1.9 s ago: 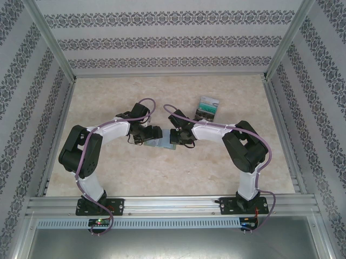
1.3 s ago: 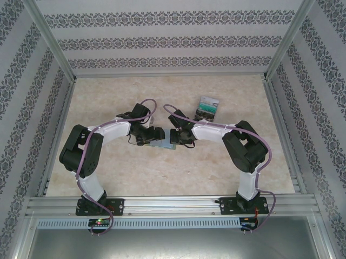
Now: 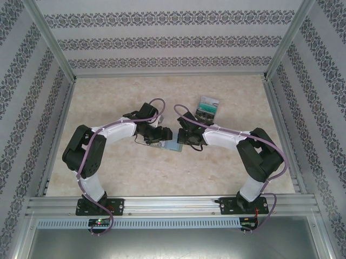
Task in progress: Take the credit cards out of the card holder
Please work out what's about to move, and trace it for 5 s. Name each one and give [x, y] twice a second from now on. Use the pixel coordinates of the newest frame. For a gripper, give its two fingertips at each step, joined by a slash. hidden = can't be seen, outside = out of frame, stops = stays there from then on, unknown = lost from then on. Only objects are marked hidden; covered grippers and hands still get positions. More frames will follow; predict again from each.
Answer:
robot's left gripper: [159, 141]/[171, 139] [146, 139]/[155, 137] [147, 138]/[148, 138] [150, 141]/[151, 141] [152, 142]/[153, 142] [154, 141]/[154, 141] stops
robot's right gripper: [183, 139]/[183, 139] [178, 129]/[178, 129] [175, 131]/[175, 131] [170, 134]/[170, 134] [167, 136]/[167, 136] [166, 137]/[166, 137] [165, 140]/[166, 140] [167, 142]/[167, 142] stops

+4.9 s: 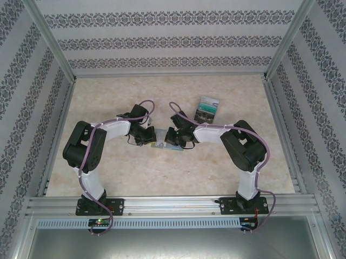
robot's right gripper: [167, 141]/[167, 141] [174, 139]/[174, 139] [171, 139]/[172, 140] [172, 140]/[173, 141] [172, 138]/[175, 139] [170, 139]/[172, 140] [169, 140]/[171, 141] [170, 141]/[170, 141] [174, 140]/[174, 140] [170, 140]/[171, 141] [169, 141]/[171, 142]

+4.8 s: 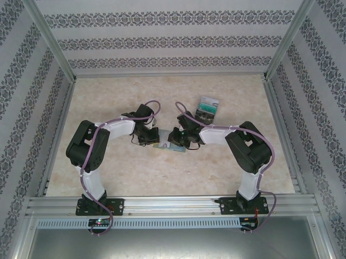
white credit card: [165, 139] [166, 139] [167, 139] [167, 139] [169, 140] [178, 140] hidden hidden hidden hidden hidden
robot's left gripper: [158, 143]/[158, 143] [158, 143]/[158, 143] [158, 143]/[158, 143] [158, 143]/[158, 143] [158, 143]/[158, 143] [157, 143]/[157, 143] [151, 131]/[161, 129] [137, 119]/[155, 117] [132, 119]/[150, 117] [130, 118]/[148, 116] [129, 118]/[148, 116]
robot's right gripper: [170, 140]/[172, 141] [169, 141]/[169, 141] [174, 141]/[174, 141] [171, 140]/[173, 142] [171, 140]/[172, 140] [182, 139]/[182, 140] [194, 121]/[194, 121] [210, 107]/[210, 106] [209, 101]/[209, 100] [212, 101]/[212, 101] [210, 103]/[210, 103]

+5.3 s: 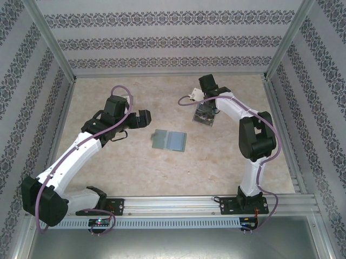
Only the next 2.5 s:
robot's left gripper: [129, 118]/[148, 116] [129, 118]/[148, 116] [124, 118]/[143, 116] [90, 129]/[110, 123] [94, 128]/[113, 125] [102, 123]/[120, 122]
robot's right gripper: [209, 103]/[209, 103] [216, 97]/[218, 94] [222, 92]/[229, 89] [221, 123]/[242, 122] [225, 123]/[244, 123] [225, 117]/[244, 117]

